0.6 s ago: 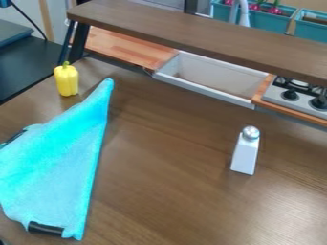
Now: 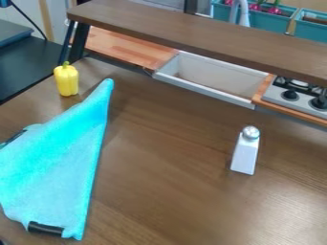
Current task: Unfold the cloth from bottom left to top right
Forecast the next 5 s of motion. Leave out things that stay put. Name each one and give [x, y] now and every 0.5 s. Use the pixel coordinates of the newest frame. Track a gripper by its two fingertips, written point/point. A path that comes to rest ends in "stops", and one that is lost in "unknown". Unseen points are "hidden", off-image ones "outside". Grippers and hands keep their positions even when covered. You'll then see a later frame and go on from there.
black robot gripper: outside outside outside outside outside [2, 146]/[22, 134] [6, 147]/[23, 137] [12, 146]/[18, 140] [15, 141]/[21, 138] [26, 134]/[32, 131] [41, 126]/[49, 122]

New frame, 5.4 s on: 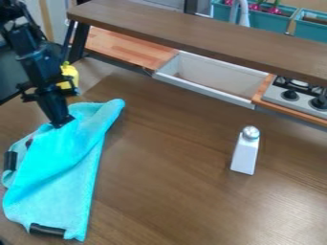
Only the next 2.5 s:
turquoise cloth: [60, 163] [64, 163] [71, 160] [81, 156] [96, 162] [103, 166]
black robot gripper: [58, 127]/[65, 123] [94, 122]/[101, 119] [131, 104]/[137, 101] [160, 118]/[166, 116] [169, 121]/[176, 119] [173, 122]/[191, 121]

